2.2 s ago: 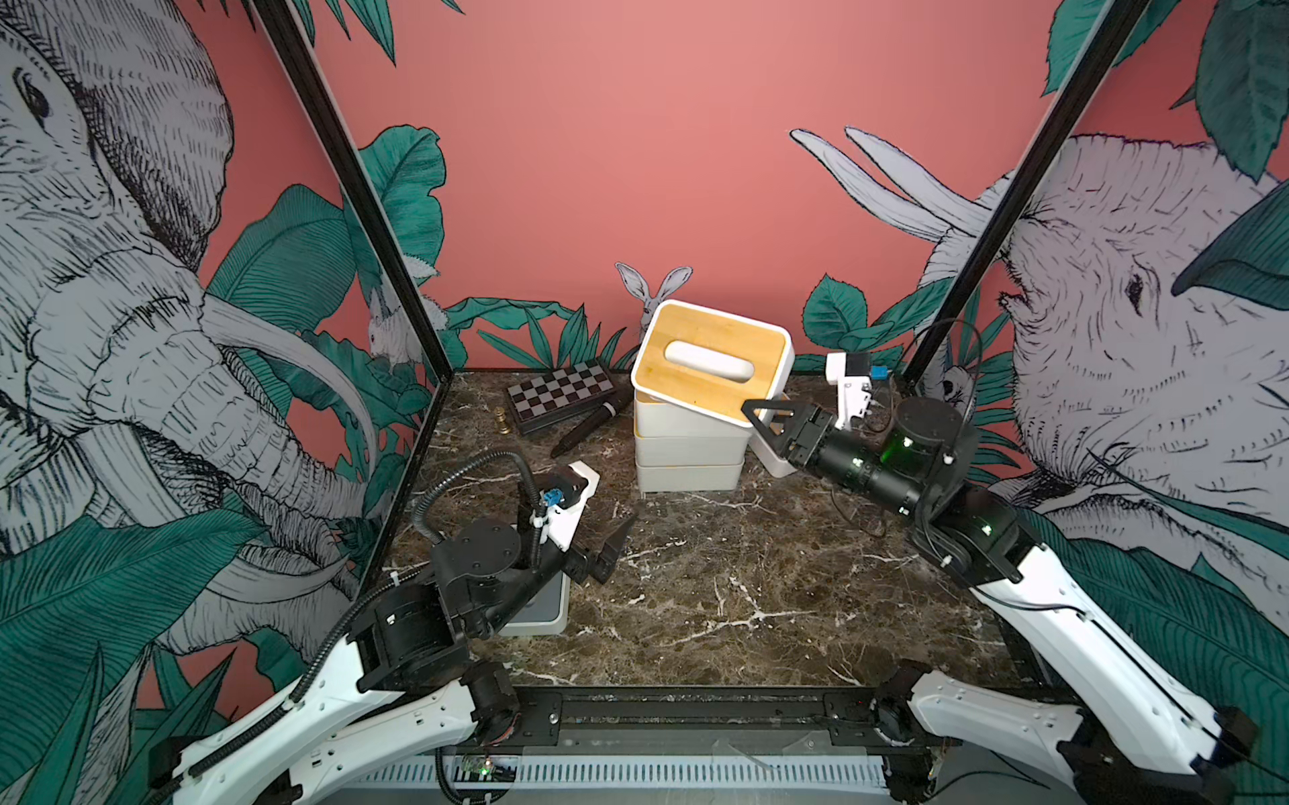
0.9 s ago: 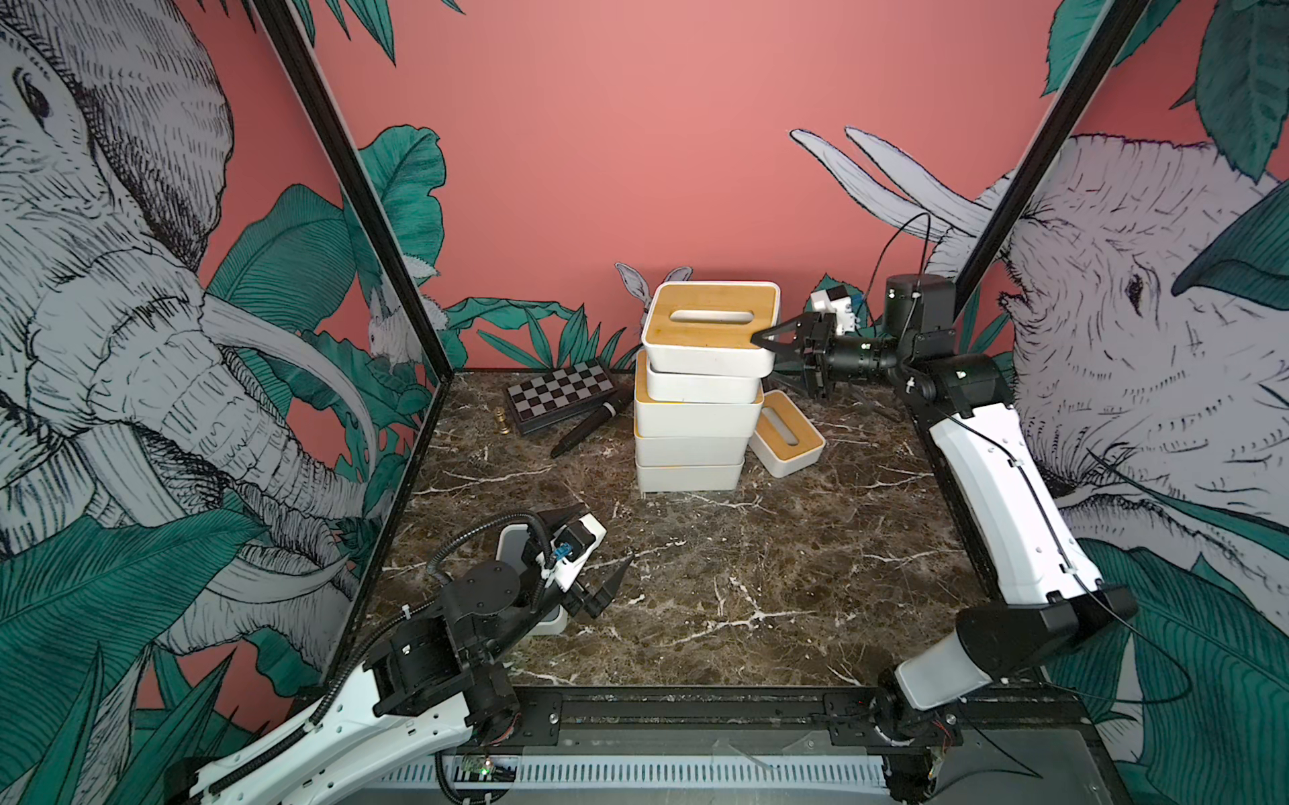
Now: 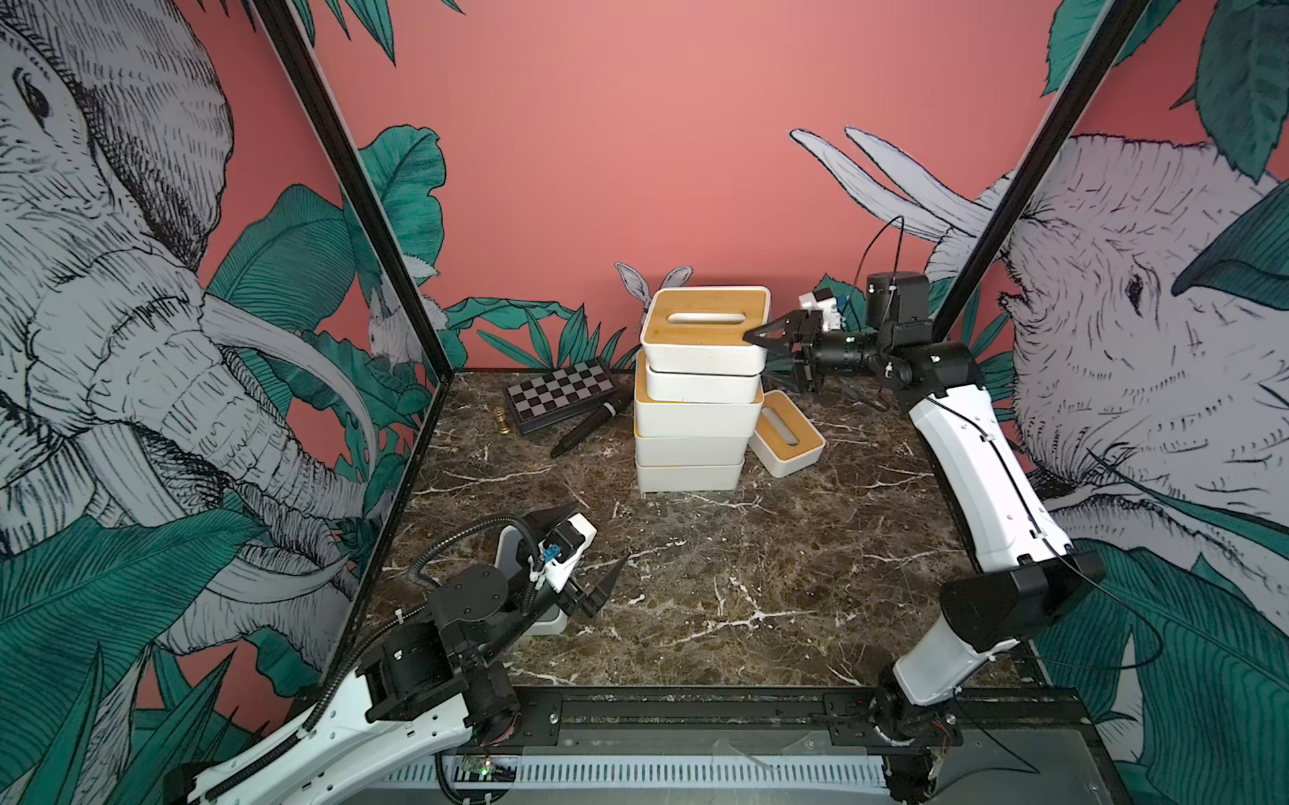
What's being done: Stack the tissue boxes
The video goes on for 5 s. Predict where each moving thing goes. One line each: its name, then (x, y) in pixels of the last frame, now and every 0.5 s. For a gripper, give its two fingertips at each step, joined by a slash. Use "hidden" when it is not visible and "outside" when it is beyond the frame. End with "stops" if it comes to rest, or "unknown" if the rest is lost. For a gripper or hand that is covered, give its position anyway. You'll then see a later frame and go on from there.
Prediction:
robot's right gripper: (746, 336)/(754, 363) (748, 335)/(758, 364) (754, 327)/(772, 369) (761, 319)/(785, 357) (751, 310)/(774, 348) (746, 300)/(769, 339) (743, 294)/(764, 334) (769, 298)/(796, 336) (838, 397)/(872, 438) (816, 429)/(845, 467) (793, 429)/(812, 455)

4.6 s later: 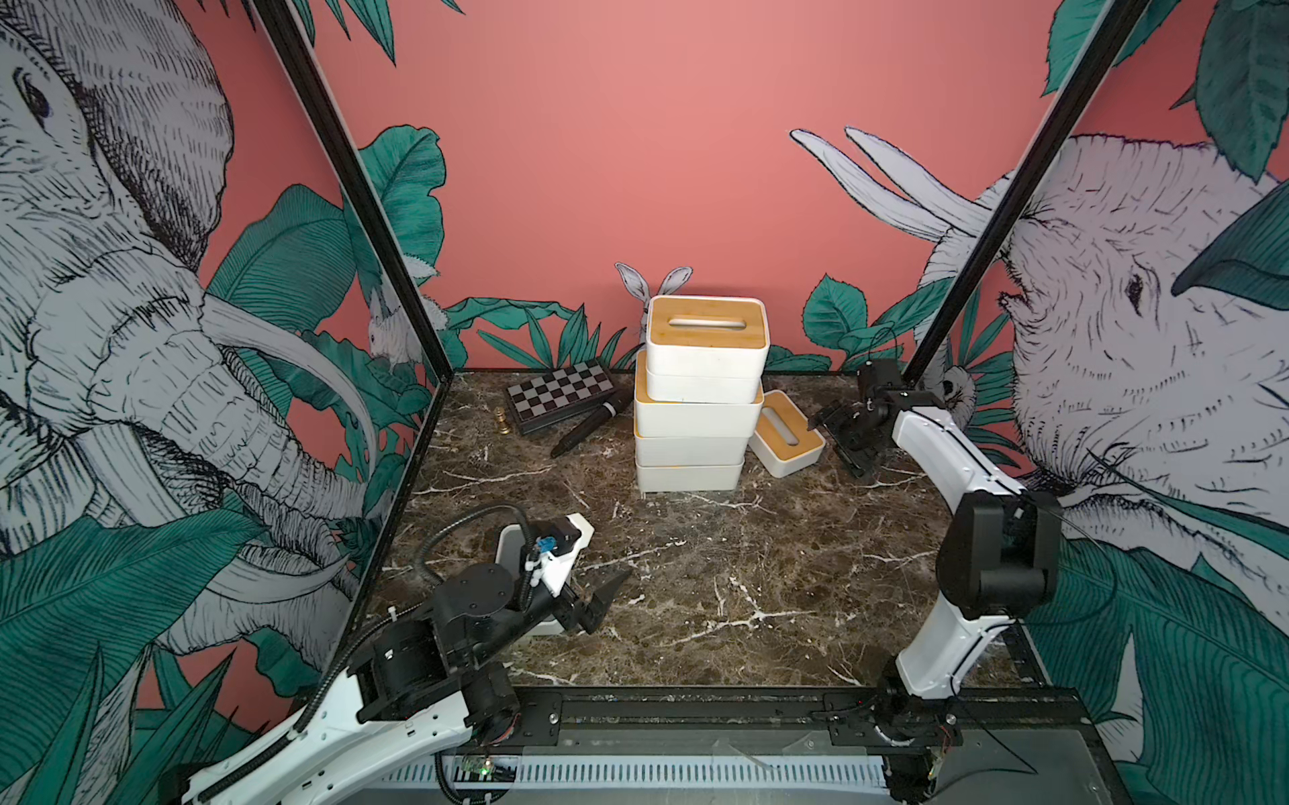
white tissue box with wooden lid: (786, 433) (783, 433) (781, 433) (781, 433) (781, 433) (805, 447) (826, 475) (828, 502) (812, 525) stops
robot's left gripper: (586, 522)/(632, 569) (592, 523)/(635, 573) (591, 522)/(635, 572) (590, 521)/(635, 571) (589, 521)/(634, 570) (587, 520)/(632, 569) (586, 520)/(631, 569) (581, 524)/(628, 565) (600, 535)/(648, 557) (651, 548)/(695, 557) (713, 539)/(747, 530)
robot's right gripper: (810, 428)/(839, 465) (793, 432)/(811, 457) (792, 441)/(806, 461) (794, 444)/(807, 462) (797, 446)/(807, 460) (823, 463)/(832, 477) (853, 496)/(863, 512) (856, 525)/(868, 540) (842, 547)/(857, 559) stops

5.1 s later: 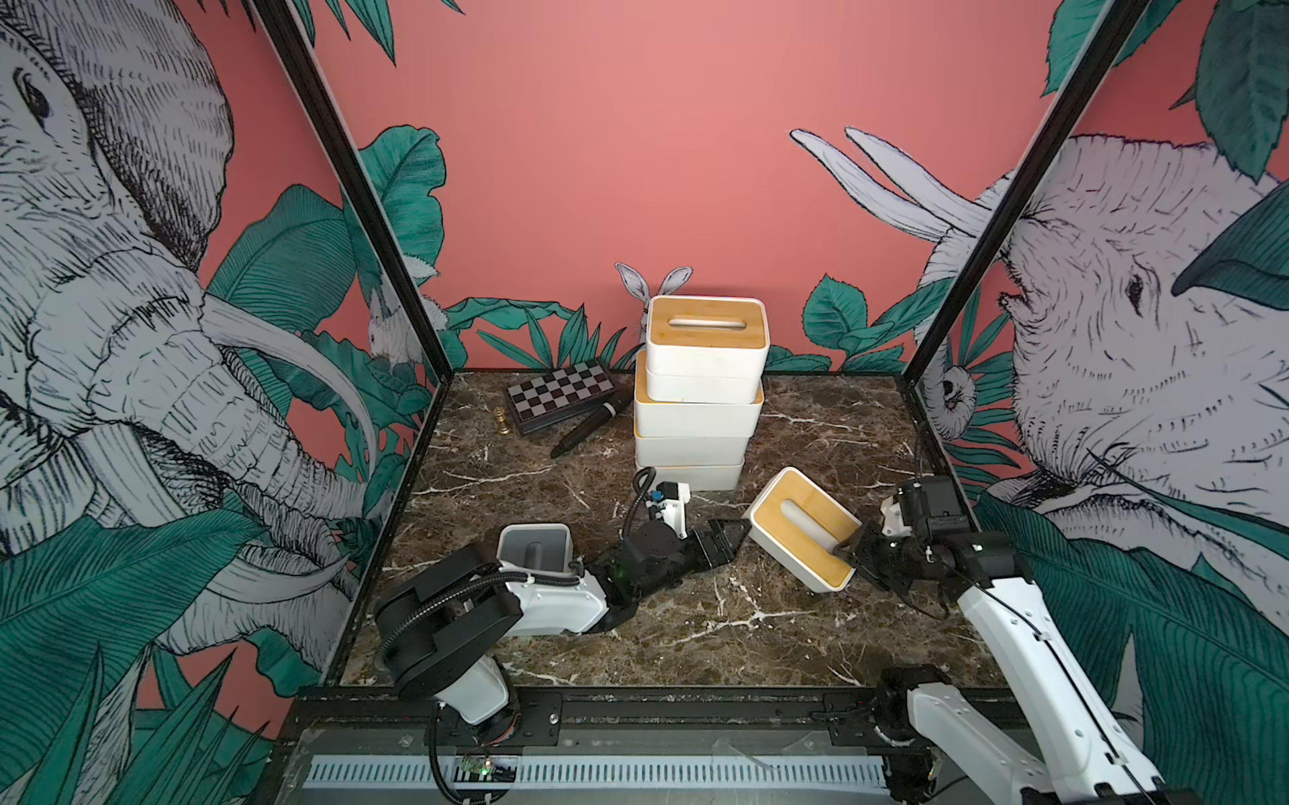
white tissue box with wooden lid: (806, 529) (800, 537) (798, 537) (798, 537) (796, 536) (794, 534) (786, 533) (750, 509) (735, 432) (745, 329) (721, 284)
robot's left gripper: (720, 535)/(750, 525) (732, 526)/(760, 520) (737, 532)/(761, 523) (739, 529)/(760, 520) (740, 530)/(758, 523) (740, 528)/(756, 521) (729, 529)/(745, 520) (691, 518)/(705, 511) (655, 437)/(670, 431) (672, 346)/(689, 328) (663, 300)/(675, 271)
robot's right gripper: (835, 551)/(850, 564) (828, 558)/(843, 570) (828, 558)/(842, 570) (827, 557)/(841, 570) (826, 557)/(839, 569) (825, 555)/(839, 568) (809, 533)/(842, 563) (819, 495)/(857, 523) (810, 489)/(844, 516) (803, 484)/(826, 501) (790, 492)/(810, 509)

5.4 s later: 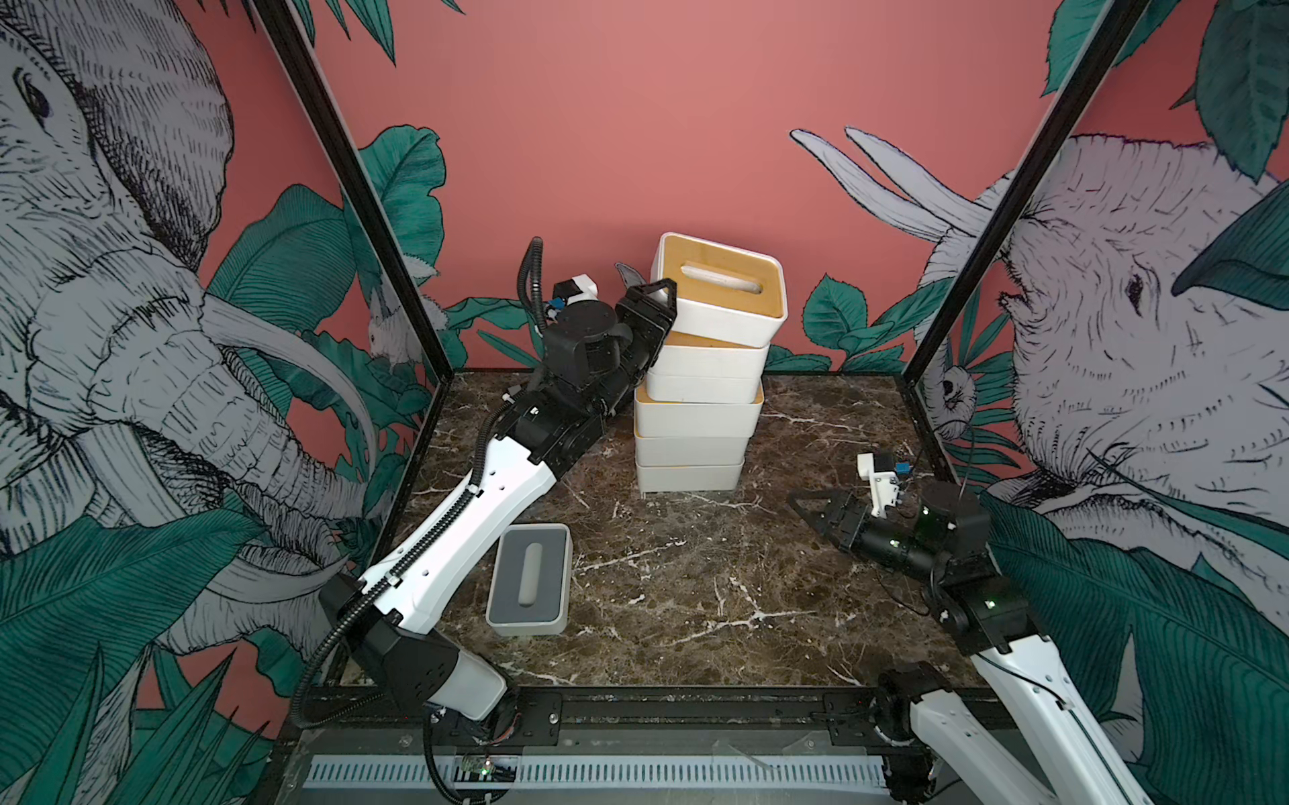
robot's left gripper: (657, 311)/(670, 281) (652, 314)/(663, 283) (650, 319)/(664, 279) (643, 331)/(664, 287) (632, 332)/(655, 287) (610, 310)/(638, 264) (636, 300)/(667, 257) (640, 284)/(671, 241) stops
robot's right gripper: (788, 497)/(809, 516) (787, 498)/(808, 517) (786, 501)/(807, 520) (783, 500)/(805, 519) (783, 492)/(806, 512) (788, 425)/(815, 445) (774, 337)/(796, 358) (753, 301)/(773, 325) (748, 287)/(766, 313) (751, 273)/(770, 301) (753, 273)/(774, 302)

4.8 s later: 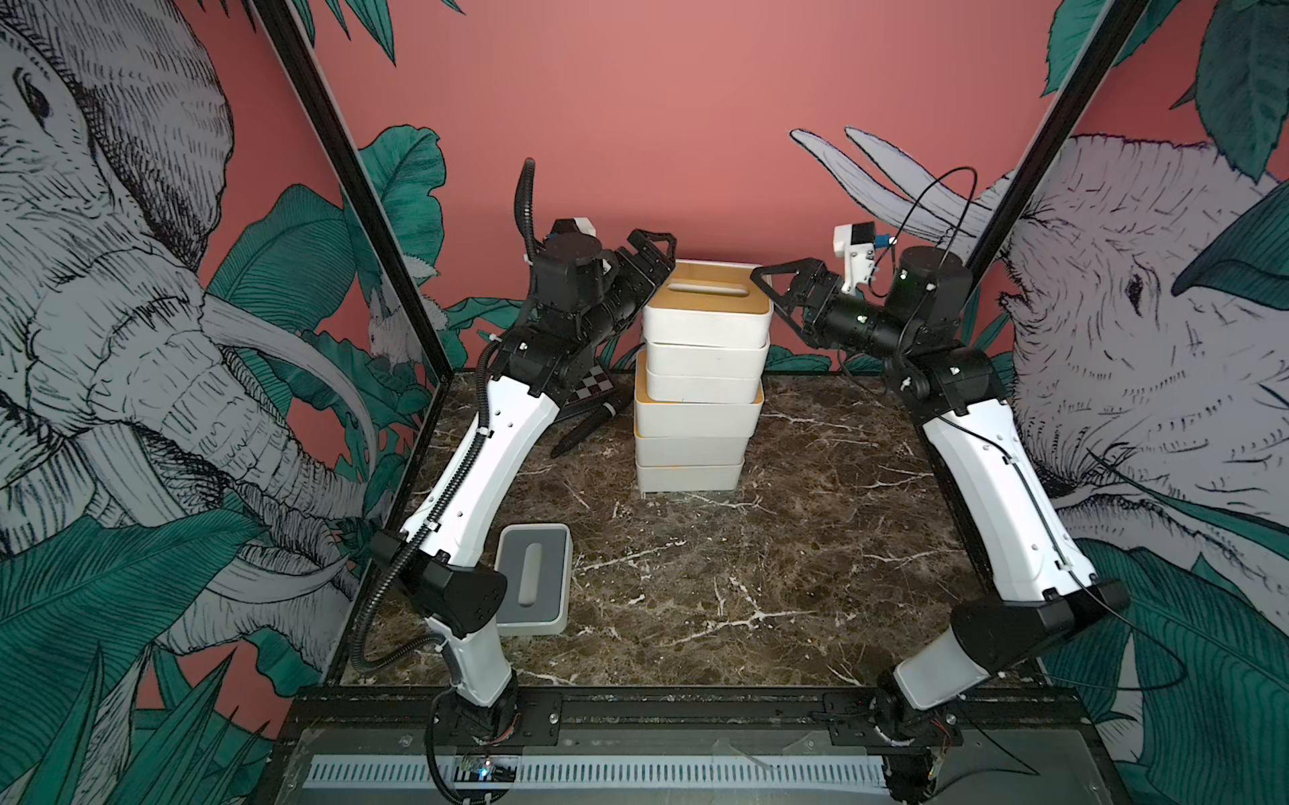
robot's left gripper: (646, 281)/(676, 238) (650, 282)/(680, 240) (643, 280)/(673, 237) (632, 287)/(664, 245) (548, 348)/(594, 317) (465, 547)/(526, 523) (475, 601)/(529, 567) (478, 589)/(514, 544) (486, 586)/(518, 542) (504, 594)/(533, 551) (528, 601)/(557, 560)
robot's right gripper: (751, 274)/(771, 303) (759, 272)/(779, 302) (759, 272)/(778, 303) (758, 273)/(776, 304) (795, 281)/(819, 310) (799, 386)/(828, 407) (780, 463)/(806, 478) (771, 505)/(796, 519) (763, 508)/(787, 524) stops

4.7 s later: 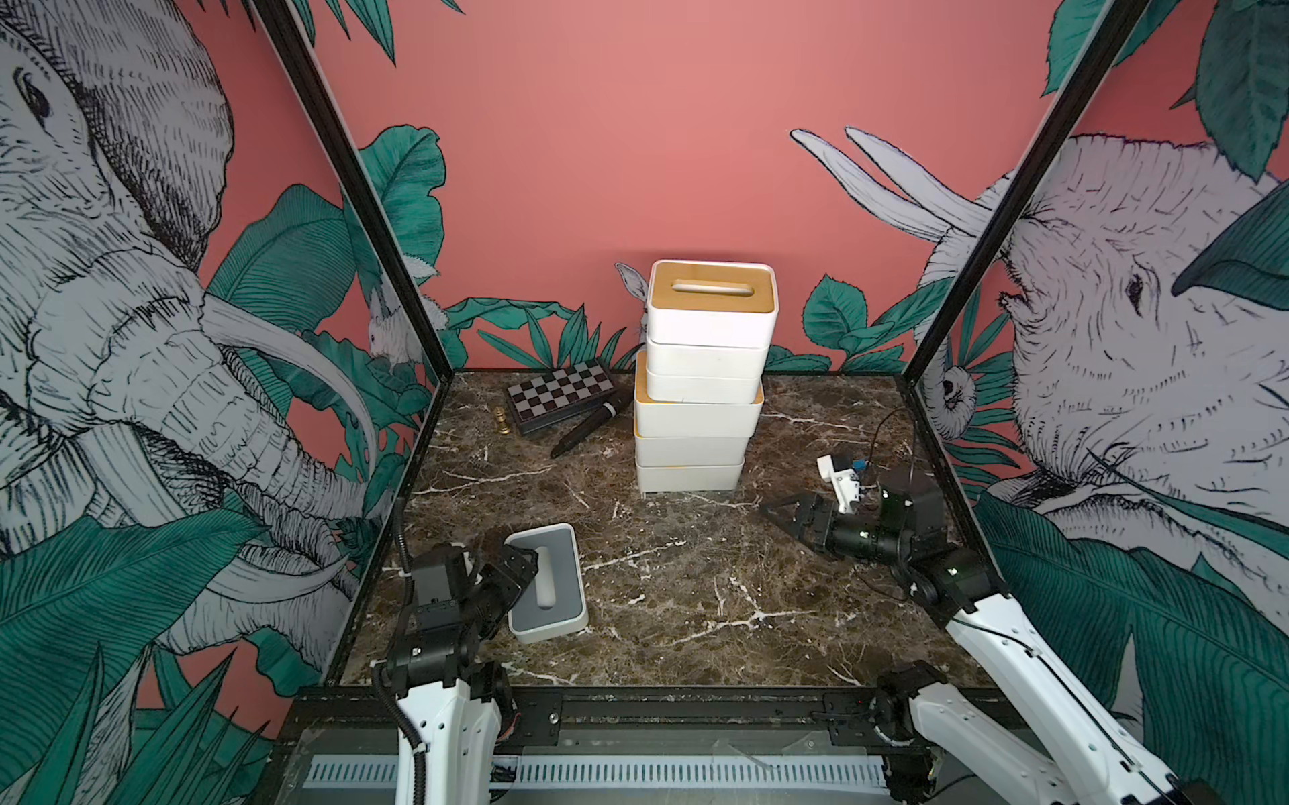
white tissue box with grey lid: (546, 582) (548, 582) (548, 582) (557, 578) (578, 570) (608, 553) stops
robot's left gripper: (509, 598)/(537, 555) (534, 599)/(568, 561) (490, 597)/(538, 559) (513, 610)/(557, 576) (555, 603)/(598, 573) (583, 580)/(625, 547) (530, 587)/(567, 542) (558, 577)/(587, 541) (569, 571)/(590, 542) stops
robot's right gripper: (760, 509)/(782, 526) (756, 511)/(778, 527) (756, 516)/(779, 531) (751, 528)/(774, 543) (748, 530)/(771, 545) (747, 531)/(771, 546) (730, 543)/(754, 551) (698, 565)/(727, 565) stops

